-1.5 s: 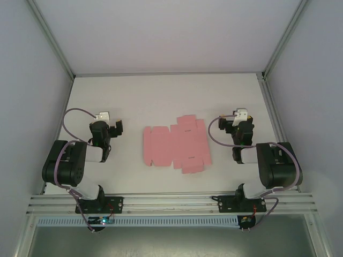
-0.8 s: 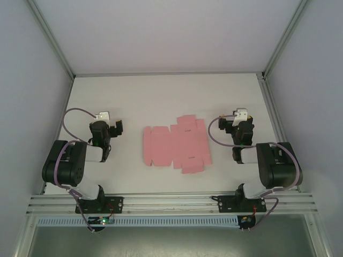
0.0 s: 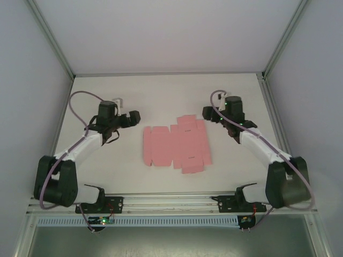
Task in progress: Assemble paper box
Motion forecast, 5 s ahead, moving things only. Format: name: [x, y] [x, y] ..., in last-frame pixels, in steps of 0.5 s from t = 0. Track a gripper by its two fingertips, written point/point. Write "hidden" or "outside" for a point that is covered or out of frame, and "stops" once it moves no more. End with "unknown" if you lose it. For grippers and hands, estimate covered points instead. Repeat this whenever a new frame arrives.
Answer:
pink paper box: [178, 145] [179, 139] [180, 133] [180, 126] [176, 118] [176, 128] [177, 138] [176, 143] [174, 141] [171, 139] [175, 137]
robot's left gripper: [122, 117]/[138, 114] [140, 134]/[154, 132] [156, 133]/[156, 133] [155, 119]/[155, 119] [146, 119]/[147, 119] [121, 124]/[137, 120] [133, 120]/[147, 115] [140, 122]/[154, 117] [150, 126]/[163, 124] [145, 127]/[160, 126] [126, 129]/[142, 126]
robot's right gripper: [205, 109]/[217, 109] [195, 133]/[201, 134] [197, 131]/[204, 132] [205, 121]/[212, 119] [204, 124]/[204, 124] [194, 127]/[194, 126] [189, 123]/[189, 123] [185, 121]/[185, 121] [183, 123]/[183, 123] [187, 118]/[187, 118] [194, 118]/[194, 117]

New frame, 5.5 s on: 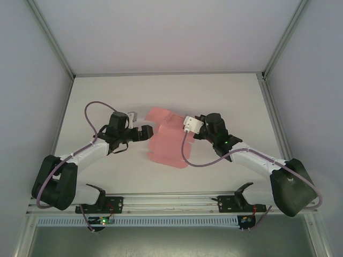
pink paper box: [174, 137] [176, 137] [177, 138] [179, 139] [179, 139] [184, 145] [185, 147] [184, 150] [183, 149] [182, 148] [182, 146]
robot's left gripper: [138, 132]/[153, 130] [145, 131]/[160, 131] [138, 129]/[155, 129] [118, 126]/[136, 121] [137, 118]/[150, 115] [156, 127]/[163, 130] [161, 128]/[168, 132] [159, 135]/[166, 140] [164, 132]/[171, 138] [168, 130]/[169, 130] [167, 128]/[168, 129]
robot's right gripper: [192, 119]/[192, 119] [189, 123]/[189, 122] [187, 123]/[187, 122] [188, 119]/[188, 118] [189, 119]/[189, 119] [189, 122]/[189, 122] [191, 126]/[191, 126] stops

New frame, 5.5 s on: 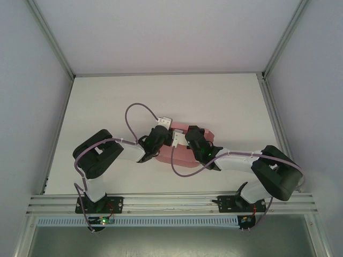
pink paper box: [182, 145] [180, 144] [177, 144] [178, 145] [178, 144] [177, 142] [177, 140] [176, 143] stops
robot's left gripper: [168, 128]/[169, 128] [162, 126]/[163, 126] [165, 127]/[166, 128] [166, 128]/[167, 128] [162, 135]/[166, 137] [163, 131]/[165, 132] [165, 128]/[166, 128] [166, 132]/[167, 132] [162, 127]/[162, 127] [159, 125]/[160, 125] [157, 127]/[164, 128]
robot's right gripper: [190, 127]/[190, 127] [184, 137]/[191, 119] [179, 108]/[194, 97] [176, 124]/[186, 116] [176, 124]/[187, 117] [175, 125]/[186, 117] [182, 128]/[195, 115] [180, 135]/[185, 117] [182, 123]/[182, 123] stops

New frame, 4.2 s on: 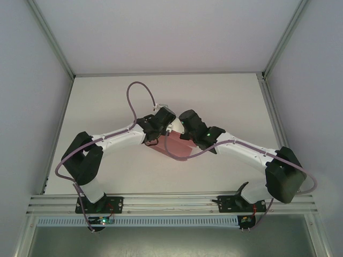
pink paper box: [173, 141] [174, 143] [174, 145] [174, 143] [173, 142] [171, 139] [170, 136] stops
robot's left gripper: [161, 123]/[162, 123] [158, 130]/[161, 130] [157, 126]/[166, 128] [161, 129]/[162, 129] [159, 128]/[159, 128] [157, 127]/[157, 127] [157, 128]/[158, 128] [156, 124]/[156, 124] [156, 121]/[156, 122] [158, 123]/[158, 123] [158, 124]/[159, 124]
robot's right gripper: [183, 122]/[183, 121] [181, 125]/[181, 125] [184, 126]/[184, 126] [183, 125]/[183, 125] [187, 127]/[200, 109] [201, 119]/[218, 107] [185, 126]/[200, 112] [188, 118]/[206, 108] [199, 135]/[215, 123] [193, 128]/[210, 116] [184, 132]/[198, 118]

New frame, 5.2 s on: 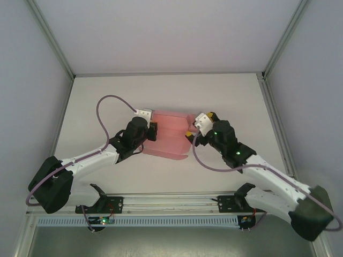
pink paper box: [168, 134] [165, 133] [162, 132] [158, 129] [157, 122] [157, 117] [157, 115] [158, 113] [160, 128] [159, 129] [162, 123]
robot's left gripper: [156, 122]/[156, 122] [151, 121]/[151, 121] [151, 120]/[151, 120] [146, 119]/[147, 119] [139, 111]/[139, 111] [139, 108]/[139, 108] [139, 102]/[139, 102] [140, 105]/[140, 105] [145, 116]/[146, 116] stops
robot's right gripper: [188, 130]/[204, 116] [213, 120]/[228, 114] [188, 128]/[192, 122] [178, 124]/[187, 116] [182, 123]/[194, 118] [177, 120]/[179, 119] [178, 114]/[178, 114] [197, 117]/[204, 115] [194, 118]/[202, 112] [175, 121]/[179, 113] [175, 107]/[175, 107]

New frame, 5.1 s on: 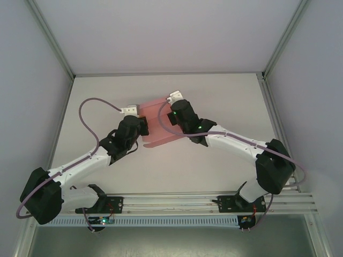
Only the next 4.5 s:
pink paper box: [162, 121] [164, 118] [161, 123] [159, 127] [156, 132] [160, 141] [163, 150] [163, 149] stops
robot's left gripper: [144, 117]/[144, 117] [144, 116]/[145, 116] [147, 118]/[147, 118] [148, 112]/[148, 112] [163, 110]/[163, 111] [178, 141]/[177, 141] [195, 146]/[177, 152] [198, 114]/[193, 137] [127, 107]/[146, 117] [133, 126]/[148, 136]
robot's right gripper: [176, 104]/[176, 104] [179, 99]/[179, 99] [177, 104]/[185, 102] [181, 105]/[197, 94] [213, 110]/[231, 109] [221, 117]/[238, 118] [221, 119]/[238, 121] [214, 122]/[230, 120] [179, 134]/[189, 121] [182, 136]/[184, 132]

